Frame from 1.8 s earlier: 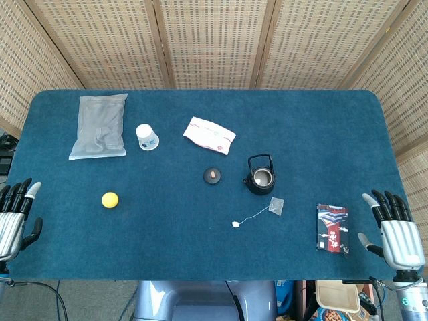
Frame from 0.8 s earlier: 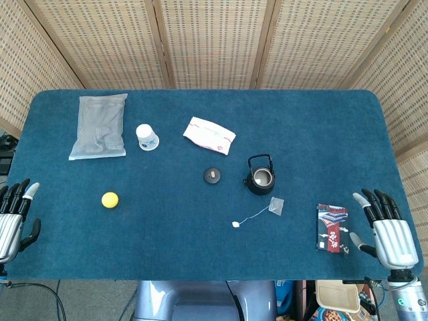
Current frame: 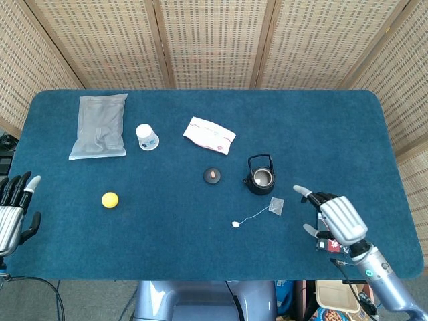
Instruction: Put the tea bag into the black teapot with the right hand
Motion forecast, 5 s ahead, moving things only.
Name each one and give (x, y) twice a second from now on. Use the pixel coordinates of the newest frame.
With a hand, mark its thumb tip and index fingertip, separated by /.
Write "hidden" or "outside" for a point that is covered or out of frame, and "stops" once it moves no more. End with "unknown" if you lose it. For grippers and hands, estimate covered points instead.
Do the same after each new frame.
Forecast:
left robot hand: (37, 214)/(39, 177) (37, 206)/(39, 169) (39, 202)/(42, 166) (40, 202)/(43, 166) (41, 204)/(43, 168) (39, 205)/(42, 169) (37, 207)/(40, 171) (36, 208)/(38, 172) stops
right robot hand: (305, 226)/(295, 187) (276, 225)/(265, 200) (257, 226)/(248, 211) (250, 226)/(243, 215) (246, 224)/(241, 216) (242, 223)/(237, 215) (239, 223)/(235, 217) (237, 226)/(234, 221) stops

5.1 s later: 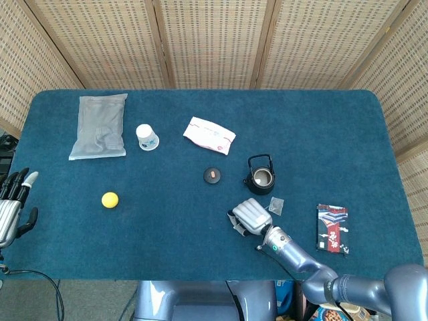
tea bag with string and tag: (276, 206) hidden (241, 190) (241, 179) (247, 175) (250, 176) (266, 172) (265, 174) (261, 177) stops
left robot hand: (35, 209)/(37, 173) (38, 210)/(40, 174) (42, 211)/(44, 175) (44, 212)/(47, 176) (45, 212)/(49, 177) (45, 212)/(49, 176) (45, 211)/(49, 176) (45, 212)/(49, 176) (45, 212)/(49, 177) (44, 213)/(47, 177) (42, 213)/(45, 177)
right robot hand: (235, 227)/(235, 224) (242, 206)/(242, 203) (252, 185)/(253, 181) (260, 169)/(261, 166) (267, 159)/(267, 156) (272, 156)/(273, 153) (278, 154)/(279, 150) (276, 160)/(276, 156) (272, 170)/(272, 166) (266, 185)/(266, 181) (261, 197)/(259, 192)

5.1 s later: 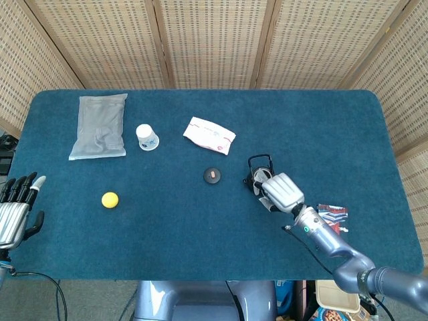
right robot hand: (260, 199)/(257, 194) (259, 202)/(253, 186) (255, 206)/(252, 181) (258, 199)/(262, 179) (260, 198)/(265, 180) (260, 199)/(264, 181) (261, 198)/(264, 179) (263, 194)/(265, 175) stops

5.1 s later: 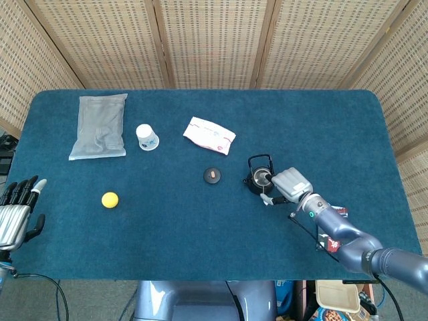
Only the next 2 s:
right robot hand: (261, 195)/(266, 177) (270, 191)/(270, 169) (294, 197)/(298, 171) (318, 202)/(326, 173) (333, 205)/(343, 174)

